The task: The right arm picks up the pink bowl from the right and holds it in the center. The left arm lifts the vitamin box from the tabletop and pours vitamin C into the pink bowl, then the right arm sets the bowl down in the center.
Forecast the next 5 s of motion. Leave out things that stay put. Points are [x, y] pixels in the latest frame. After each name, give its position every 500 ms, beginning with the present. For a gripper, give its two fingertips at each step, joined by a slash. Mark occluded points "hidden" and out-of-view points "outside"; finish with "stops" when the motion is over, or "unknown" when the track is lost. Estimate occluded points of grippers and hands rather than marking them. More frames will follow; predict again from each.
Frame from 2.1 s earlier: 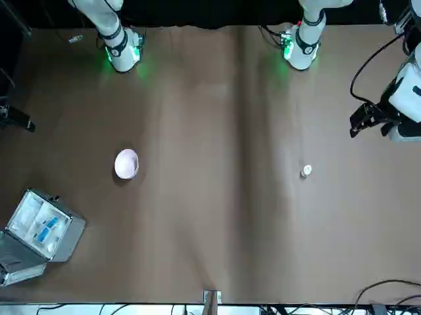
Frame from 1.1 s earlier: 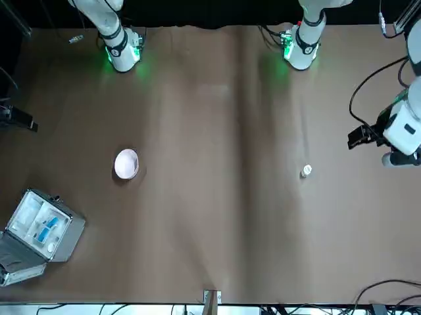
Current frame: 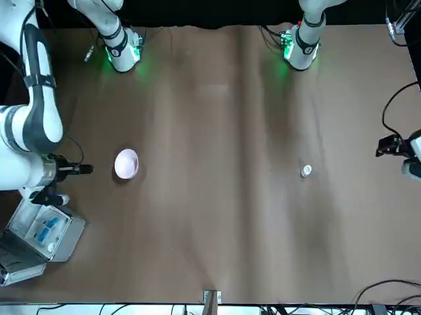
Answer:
pink bowl: [126, 164] [126, 164] [126, 164] [126, 164] [126, 163] [126, 161] [127, 160] [136, 163] [153, 158] [175, 153] [190, 154]
left gripper: [93, 168]/[91, 171] [106, 168]/[104, 171] [115, 165]/[114, 168] [120, 164]/[119, 167] [120, 162]/[119, 165] [119, 160]/[117, 163] [119, 159]/[118, 163] [127, 162]/[126, 164] [145, 157]/[143, 160] [169, 151]/[167, 154] [184, 149]/[182, 153]
right gripper: [377, 156]/[405, 163] [395, 152]/[415, 168] [392, 160]/[405, 181] [377, 163]/[387, 189] [357, 159]/[362, 185] [341, 155]/[344, 179] [326, 152]/[326, 175] [315, 154]/[313, 176] [309, 156]/[307, 178] [304, 160]/[302, 180] [302, 163]/[301, 178]

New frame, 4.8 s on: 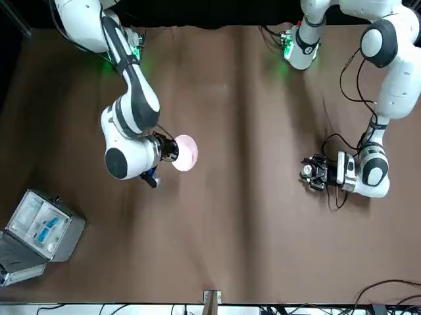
pink bowl: [184, 153] [198, 155] [210, 156] [221, 155] [226, 155] [226, 156] [225, 158] stops
small white vitamin bottle: [306, 171] [306, 170] [307, 171] [305, 175] [300, 182] [290, 187] [272, 187] [257, 184] [240, 178] [232, 179] [227, 183]
left gripper: [178, 149]/[176, 153] [194, 150]/[192, 154] [206, 143]/[204, 147] [217, 140]/[215, 143] [222, 139]/[220, 141] [223, 140]/[221, 142] [222, 142]/[220, 144] stops
right gripper: [302, 161]/[301, 179] [301, 165]/[301, 175] [302, 169]/[302, 177] [301, 172]/[300, 180] [296, 178]/[295, 187] [287, 183]/[286, 194] [269, 183]/[267, 193] [255, 181]/[252, 191] [239, 175]/[235, 183] [231, 176]/[227, 185] [225, 178]/[222, 186]

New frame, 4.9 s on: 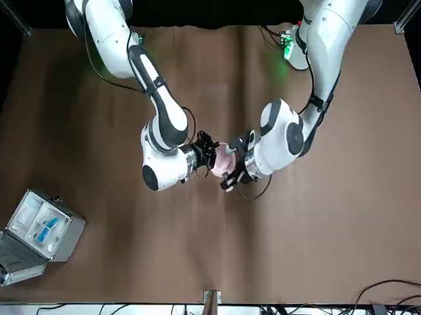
small white vitamin bottle: [228, 183] [226, 185] [228, 178] [225, 169] [223, 166] [224, 167] [224, 167] [224, 167] [223, 165] stops
right gripper: [226, 178]/[222, 186] [224, 180]/[222, 187] [229, 175]/[223, 180] [228, 166]/[220, 170] [228, 163]/[217, 167] [229, 166]/[218, 169] [229, 166]/[218, 169] [229, 166]/[217, 168] [229, 166]/[216, 166] [228, 166]/[216, 164] [227, 164]/[215, 162]

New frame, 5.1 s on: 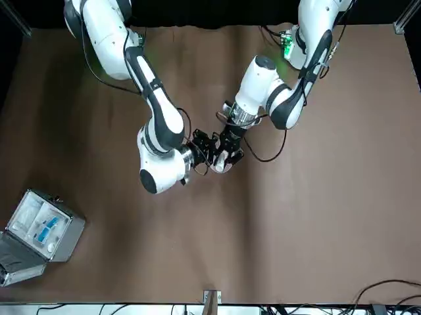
pink bowl: [221, 156] [221, 156] [220, 156] [220, 155] [220, 155] [220, 155] [220, 155] [219, 156] [213, 157] [209, 164] [210, 172]
small white vitamin bottle: [221, 162] [222, 163] [222, 162] [221, 160] [225, 166] [230, 174] [236, 178] [243, 176] [275, 175] [303, 178] [316, 182]
left gripper: [216, 139]/[214, 141] [216, 139]/[214, 141] [216, 139]/[214, 141] [216, 139]/[214, 141] [216, 138]/[214, 140] [216, 138]/[214, 140] [216, 138]/[214, 140] [213, 140]/[211, 142] [206, 145]/[204, 147] [202, 158]/[200, 161] [204, 170]/[202, 172]
right gripper: [227, 163]/[215, 161] [228, 165]/[216, 162] [227, 164]/[215, 160] [226, 162]/[215, 159] [229, 167]/[219, 166] [233, 173]/[224, 175] [237, 175]/[231, 181] [243, 172]/[240, 182] [275, 170]/[272, 183] [300, 173]/[298, 185] [311, 177]/[312, 188]

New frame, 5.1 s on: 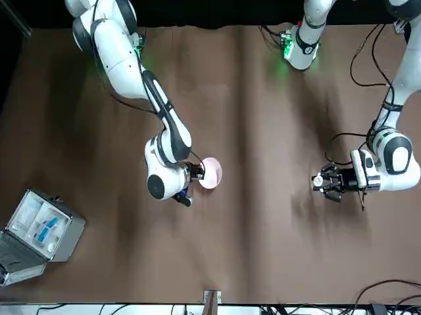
small white vitamin bottle: [317, 182] [313, 179] [314, 178] [315, 178] [315, 176] stops
left gripper: [205, 171]/[203, 173] [203, 172]/[201, 175] [205, 171]/[203, 174] [173, 175]/[171, 180] [123, 163]/[122, 168] [84, 147]/[82, 152] [47, 130]/[45, 135] [44, 123]/[41, 128] [48, 117]/[45, 122] [45, 113]/[42, 118] [46, 113]/[43, 118]
right gripper: [312, 178]/[313, 188] [309, 175]/[309, 185] [309, 173]/[310, 183] [310, 173]/[310, 183] [310, 171]/[310, 181] [317, 171]/[320, 188] [326, 172]/[331, 196] [323, 181]/[321, 203] [313, 180]/[309, 204] [309, 173]/[306, 201] [307, 159]/[309, 191]

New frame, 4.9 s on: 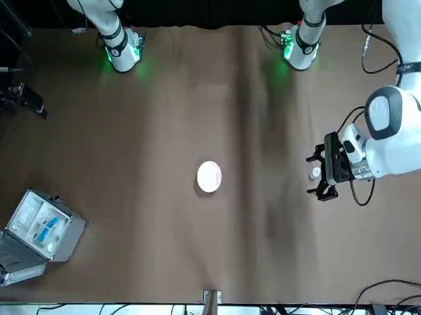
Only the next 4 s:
right gripper: [307, 160]/[307, 192] [307, 156]/[317, 189] [308, 159]/[326, 183] [316, 161]/[339, 177] [334, 151]/[361, 165] [353, 141]/[383, 152] [364, 139]/[395, 144] [364, 141]/[393, 139] [362, 140]/[392, 136]

